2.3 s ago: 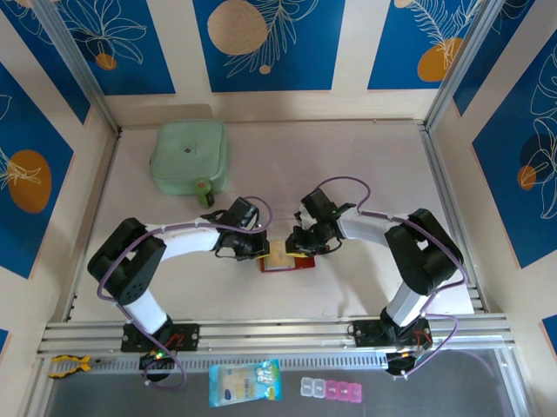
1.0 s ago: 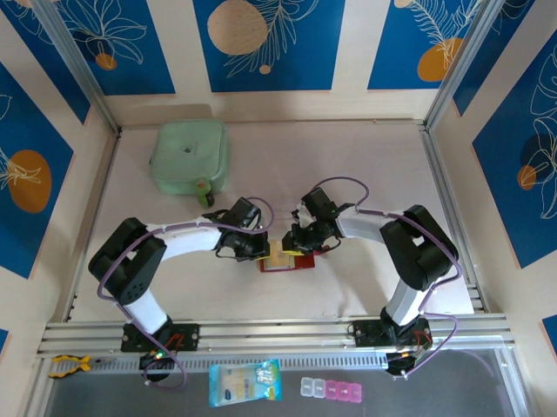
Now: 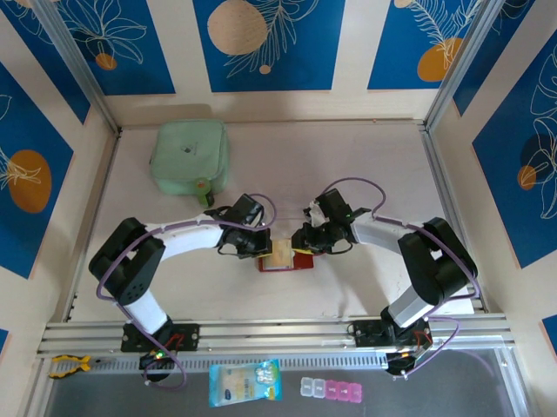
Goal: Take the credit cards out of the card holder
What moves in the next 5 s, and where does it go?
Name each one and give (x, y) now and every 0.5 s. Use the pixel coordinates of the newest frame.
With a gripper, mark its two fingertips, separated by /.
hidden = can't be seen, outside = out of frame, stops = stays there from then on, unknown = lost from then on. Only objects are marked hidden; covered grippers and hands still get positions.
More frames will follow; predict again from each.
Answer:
gold credit card: (280, 253) (280, 253) (280, 253) (281, 253) (285, 252) (291, 251) (292, 251) (292, 252) (294, 249) (298, 228) (299, 207)
robot's left gripper: (270, 253)/(270, 253) (269, 255)/(270, 254) (268, 255)/(269, 255) (268, 255)/(269, 255) (268, 255)/(269, 255) (268, 255)/(268, 255) (268, 255)/(268, 255) (268, 255)/(268, 255) (268, 255)/(268, 255) (267, 252)/(269, 251) (257, 252)/(260, 251)
robot's right gripper: (293, 247)/(298, 249) (292, 251)/(295, 252) (289, 252)/(292, 254) (287, 253)/(289, 254) (294, 250)/(294, 251) (306, 250)/(306, 251) (301, 249)/(302, 249) (299, 249)/(301, 250) (301, 248)/(301, 248) (305, 227)/(305, 227) (305, 203)/(305, 203)

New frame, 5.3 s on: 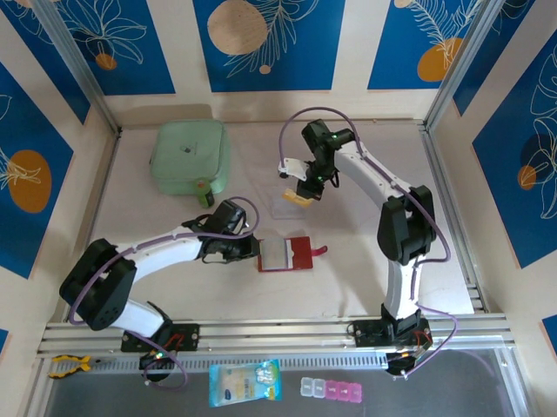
gold credit card: (298, 198) (293, 197) (291, 206) (288, 215) stops
robot's right gripper: (301, 195)/(301, 195) (295, 192)/(295, 192) (294, 202)/(294, 202) (290, 213)/(290, 211) (290, 207)/(290, 201) (291, 203)/(293, 199) (292, 219)/(294, 218) (283, 240)/(288, 241) (276, 246)/(285, 248) (274, 253)/(282, 254) (276, 252)/(284, 254)

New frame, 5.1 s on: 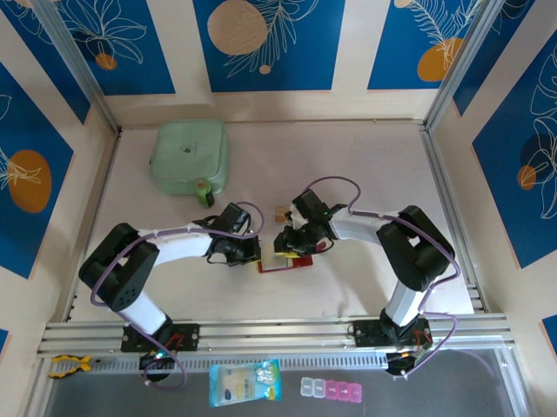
robot's left gripper: (259, 259)/(259, 259) (257, 256)/(258, 256) (268, 251)/(273, 250) (269, 255)/(273, 254) (275, 248)/(280, 247) (290, 243)/(298, 241) (295, 247)/(305, 244) (277, 247)/(284, 246) (261, 254)/(263, 254) stops
robot's right gripper: (277, 252)/(285, 254) (281, 253)/(288, 254) (280, 253)/(287, 255) (280, 253)/(287, 255) (286, 244)/(293, 246) (304, 232)/(311, 236) (310, 233)/(318, 237) (298, 244)/(305, 247) (287, 247)/(292, 249) (285, 247)/(291, 249) (282, 249)/(288, 251)

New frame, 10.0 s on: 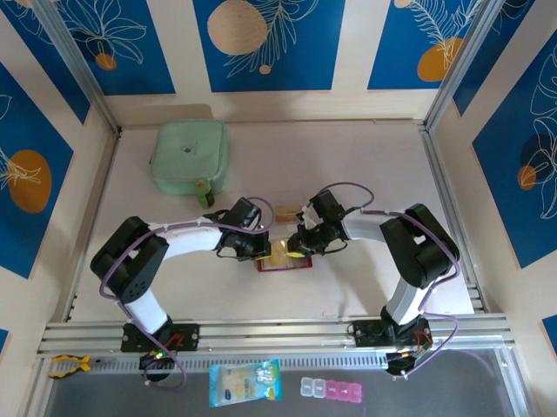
gold credit card: (279, 253) (289, 251) (291, 251) (292, 251) (292, 249) (297, 240) (304, 215) (298, 214) (293, 214) (288, 214) (288, 214)
robot's left gripper: (269, 255)/(270, 255) (269, 255)/(269, 255) (269, 255)/(269, 255) (269, 255)/(269, 255) (269, 255)/(269, 255) (269, 255)/(270, 255) (268, 254)/(271, 253) (267, 246)/(271, 246) (259, 248)/(262, 247) stops
robot's right gripper: (288, 252)/(288, 253) (298, 251)/(298, 251) (301, 249)/(301, 249) (297, 248)/(299, 248) (297, 246)/(298, 246) (303, 238)/(304, 238) (311, 213)/(311, 213) (302, 198)/(302, 198) (296, 202)/(296, 202) (296, 205)/(296, 202) (285, 205)/(286, 203)

